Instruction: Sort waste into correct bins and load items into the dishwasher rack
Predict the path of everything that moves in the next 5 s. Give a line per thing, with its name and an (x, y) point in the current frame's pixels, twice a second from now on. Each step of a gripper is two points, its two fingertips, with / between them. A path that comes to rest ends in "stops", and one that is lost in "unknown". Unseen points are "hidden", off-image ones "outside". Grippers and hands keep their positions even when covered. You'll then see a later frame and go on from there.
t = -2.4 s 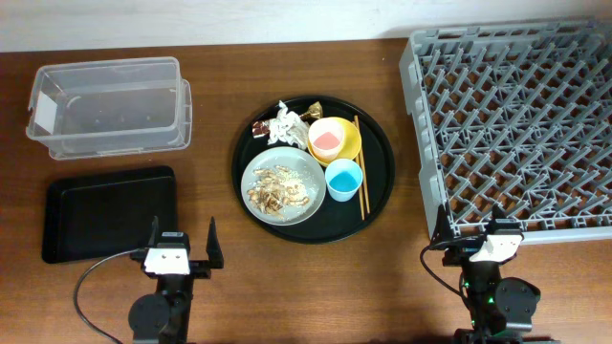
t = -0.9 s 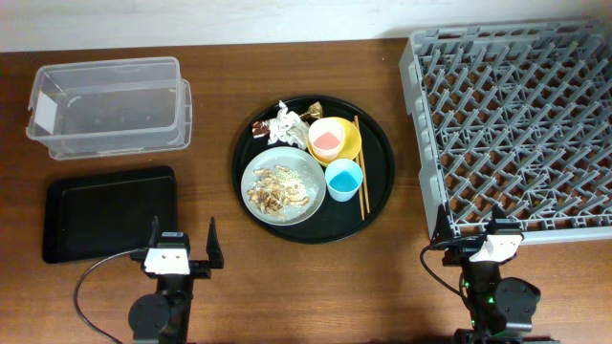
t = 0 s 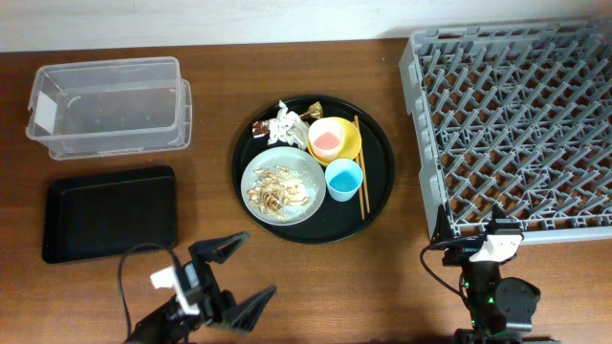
large crumpled white napkin: (285, 124) (285, 124) (285, 124) (285, 124) (285, 124) (285, 124) (285, 124) (285, 124) (279, 112) (168, 95) (132, 109)
robot's left gripper: (247, 234)/(273, 285) (224, 208)/(259, 243) (224, 178)/(262, 184) (228, 180)/(279, 184) (251, 124)/(293, 126) (260, 109)/(291, 110) (264, 114)/(291, 114) (275, 112)/(283, 112) (269, 88)/(269, 88) (138, 51)/(138, 51) (74, 91)/(115, 64)

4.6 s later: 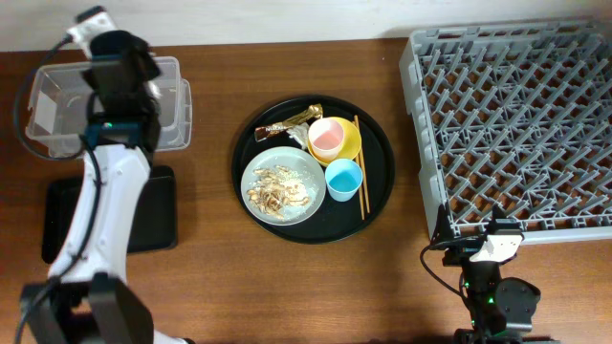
large crumpled white napkin: (142, 92) (129, 113) (128, 115) stops
small crumpled white napkin: (298, 135) (298, 135) (298, 135) (298, 135) (298, 135) (298, 135) (287, 129) (259, 114) (231, 99) (174, 107) (143, 114)
robot's left gripper: (109, 47)/(109, 47) (85, 91)/(128, 66) (258, 115)/(301, 112) (263, 138)/(291, 127) (280, 137)/(303, 127) (287, 141)/(302, 134) (293, 134)/(298, 132) (306, 133)/(306, 133) (238, 88)/(238, 88) (108, 86)/(124, 66) (176, 103)/(207, 76)

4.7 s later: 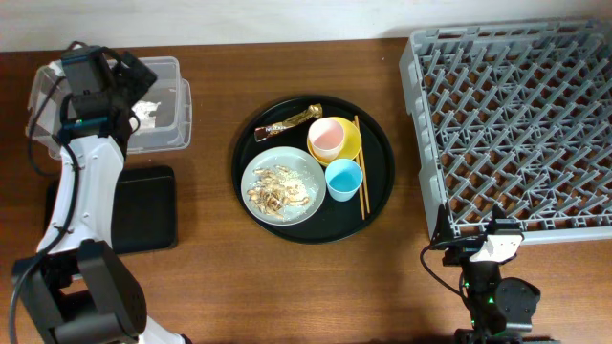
gold and brown wrapper: (289, 122) (289, 122) (289, 122) (289, 122) (289, 122) (289, 122) (289, 118) (261, 89) (188, 23) hidden hidden
robot's left gripper: (110, 99)/(140, 65) (223, 104)/(262, 91) (241, 102)/(275, 121) (264, 104)/(288, 130) (277, 110)/(295, 134) (281, 110)/(296, 130) (287, 120)/(290, 123) (287, 99)/(287, 99) (143, 47)/(143, 47) (88, 90)/(96, 51) (130, 78)/(144, 39)

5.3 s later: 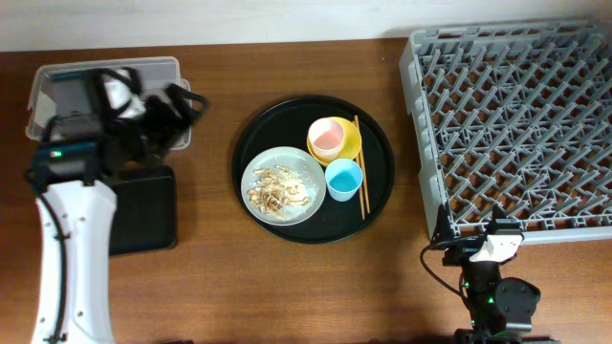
robot's left gripper: (180, 135)/(209, 102) (267, 175)/(314, 172) (139, 197)/(185, 167) (131, 203)/(176, 171) stops
robot's right gripper: (443, 207)/(493, 207) (443, 207)/(493, 207) (443, 207)/(493, 207) (400, 231)/(437, 210) (406, 252)/(413, 221) (423, 193)/(441, 174) (379, 159)/(427, 149) (307, 189)/(345, 168) (312, 189)/(332, 181) (315, 186)/(329, 181) (320, 191)/(332, 187)

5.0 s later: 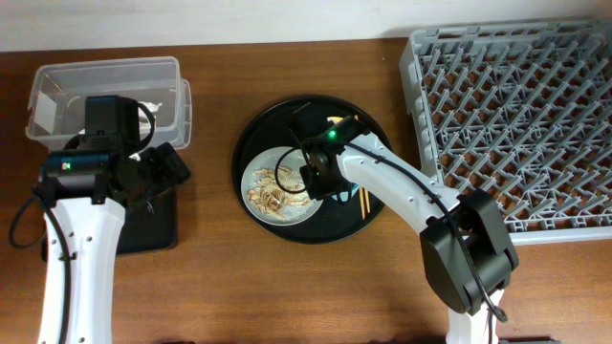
blue cup: (343, 180) (386, 150) (460, 111) (525, 111) (530, 113) (529, 122) (527, 130) (526, 137) stops
robot's right gripper: (321, 191)/(332, 187) (332, 183)/(332, 183) (459, 105)/(459, 105) (528, 100)/(528, 100) (544, 97)/(544, 97) (522, 95)/(522, 95) (537, 109)/(535, 118) (577, 90)/(581, 105) (432, 70)/(446, 74) (303, 128)/(323, 122) (306, 143)/(316, 140)

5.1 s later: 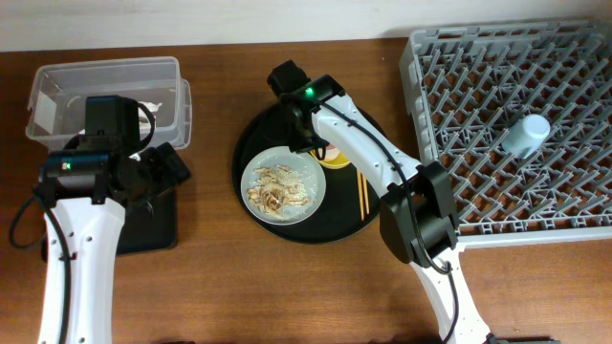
pink cup: (326, 138) (376, 104) (518, 96) (513, 130) (494, 138) (493, 153) (490, 165) (486, 167) (488, 162) (490, 153) (493, 144)
robot's right gripper: (310, 143)/(314, 142) (348, 94)/(349, 94) (512, 86)/(512, 86) (514, 123)/(514, 123) (494, 132)/(494, 132) (526, 147)/(525, 154) (559, 129)/(567, 148) (493, 137)/(513, 153) (489, 159)/(508, 173) (481, 156)/(482, 157) (494, 131)/(494, 131)

